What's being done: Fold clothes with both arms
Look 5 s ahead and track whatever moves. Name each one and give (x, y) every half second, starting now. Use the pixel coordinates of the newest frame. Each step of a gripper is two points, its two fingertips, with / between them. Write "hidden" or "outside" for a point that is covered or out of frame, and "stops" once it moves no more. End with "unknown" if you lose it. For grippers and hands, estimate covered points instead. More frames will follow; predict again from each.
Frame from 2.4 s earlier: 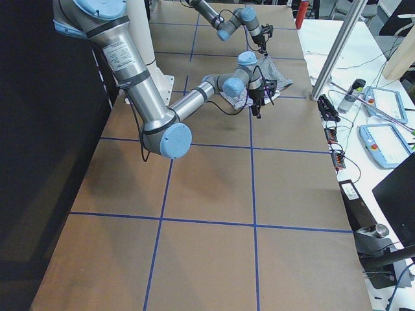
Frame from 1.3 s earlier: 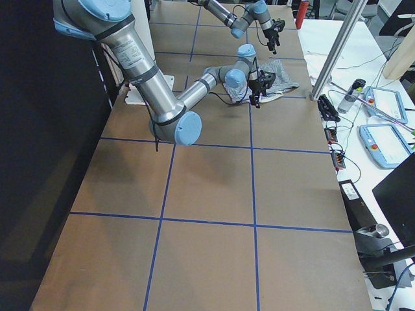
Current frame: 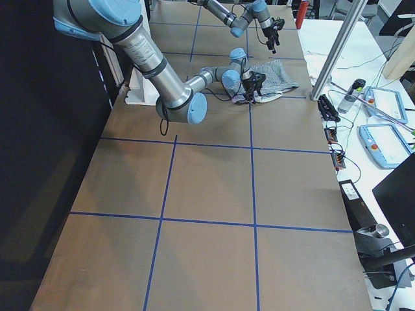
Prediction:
striped polo shirt: (262, 83) (262, 83) (260, 85) (258, 86) (256, 89) (252, 92) (248, 96) stops
robot's right gripper: (260, 97)/(254, 104) (259, 98)/(255, 104) (258, 98)/(258, 99) (258, 96)/(257, 96) (243, 103)/(243, 103) (235, 111)/(235, 111) (234, 109)/(231, 114) (232, 98)/(227, 110) (234, 91)/(230, 104) (237, 86)/(235, 99) (230, 89)/(232, 99)

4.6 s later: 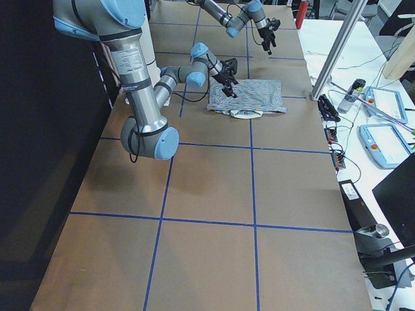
robot's right gripper: (237, 85)/(236, 97) (227, 91)/(230, 101) (216, 97)/(220, 103) (210, 102)/(213, 106) (210, 106)/(212, 108) (216, 107)/(216, 107) (213, 112)/(213, 112) (206, 108)/(206, 113) (212, 99)/(213, 108) (231, 100)/(232, 108) (235, 104)/(237, 111)

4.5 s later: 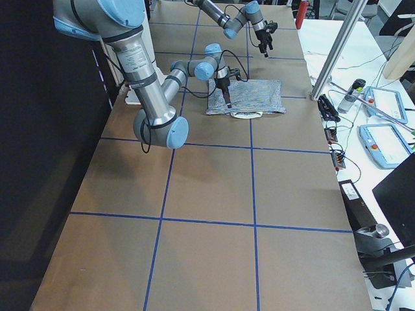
robot's right gripper: (229, 100)/(231, 108) (235, 103)/(237, 110) (235, 107)/(237, 113) (238, 111)/(241, 117) (240, 122)/(245, 127) (245, 118)/(250, 125) (255, 106)/(258, 114) (260, 104)/(262, 112) (262, 108)/(265, 115) (267, 120)/(273, 127) (269, 123)/(275, 131)

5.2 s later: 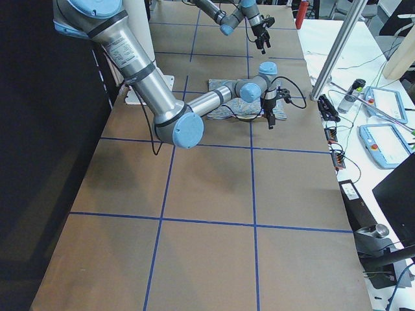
robot's left gripper: (269, 49)/(264, 55) (245, 56)/(243, 59) (223, 68)/(224, 69) (214, 77)/(216, 78) (212, 79)/(214, 80) (211, 80)/(213, 81) stops
robot's right gripper: (266, 119)/(271, 129) (251, 111)/(249, 125) (241, 110)/(235, 123) (240, 109)/(233, 122) (240, 109)/(234, 122) (240, 109)/(234, 122) (240, 109)/(233, 122) (240, 109)/(233, 122) (240, 109)/(233, 123) (240, 107)/(233, 120) (234, 99)/(225, 110)

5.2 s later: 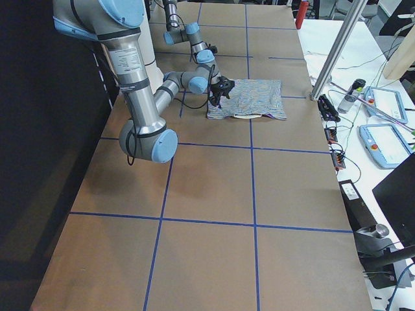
striped polo shirt: (246, 99) (246, 99) (246, 99) (246, 99) (245, 99) (242, 97) (239, 94) (236, 94) (233, 95) (230, 96) (229, 97)
robot's left gripper: (210, 82)/(210, 82) (209, 82)/(210, 82) (209, 82)/(209, 82) (209, 82)/(209, 82) (209, 82)/(209, 82) (209, 82)/(209, 82) (205, 72)/(206, 72) (197, 52)/(197, 52) (217, 56)/(217, 56) (237, 64)/(237, 64) (241, 72)/(241, 72)
robot's right gripper: (228, 99)/(220, 108) (220, 105)/(212, 111) (221, 104)/(213, 111) (221, 106)/(214, 113) (220, 106)/(216, 110) (218, 107)/(218, 108) (217, 96)/(217, 96) (203, 80)/(203, 80) (214, 85)/(214, 85) (235, 92)/(235, 92) (242, 97)/(242, 98)

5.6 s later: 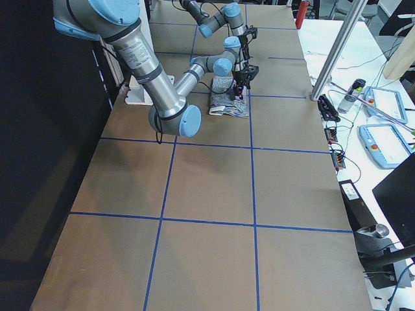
robot's left gripper: (249, 60)/(247, 66) (252, 53)/(249, 59) stops
robot's right gripper: (248, 90)/(242, 99) (236, 85)/(231, 95) (228, 84)/(226, 93) (233, 88)/(232, 96) (249, 91)/(248, 98) (263, 88)/(261, 96) (252, 83)/(250, 92) (245, 90)/(243, 96) (245, 96)/(243, 100) (244, 95)/(242, 99) (239, 94)/(238, 98)

